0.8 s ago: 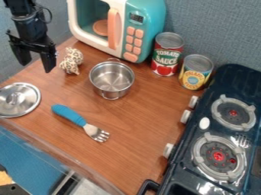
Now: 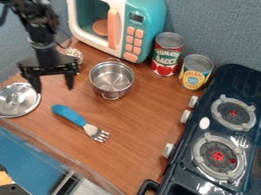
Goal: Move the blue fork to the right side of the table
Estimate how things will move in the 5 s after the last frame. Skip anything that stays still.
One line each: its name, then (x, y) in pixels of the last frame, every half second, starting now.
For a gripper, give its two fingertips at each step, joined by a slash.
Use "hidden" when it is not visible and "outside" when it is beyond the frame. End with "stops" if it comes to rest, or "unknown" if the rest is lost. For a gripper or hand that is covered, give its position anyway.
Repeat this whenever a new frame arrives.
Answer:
blue-handled fork: (80, 123) (80, 123) (80, 123) (80, 124) (79, 129) (93, 118) (118, 98) (151, 105) (164, 117) (159, 121) (158, 121)
black robot gripper: (39, 93)/(71, 90) (45, 105)/(75, 99) (52, 117)/(80, 109) (58, 127)/(83, 118) (62, 125)/(82, 120) (82, 111)/(99, 109) (112, 89)/(128, 91) (146, 98)/(161, 102) (159, 111)/(174, 117) (152, 114)/(169, 122) (146, 113)/(169, 123)

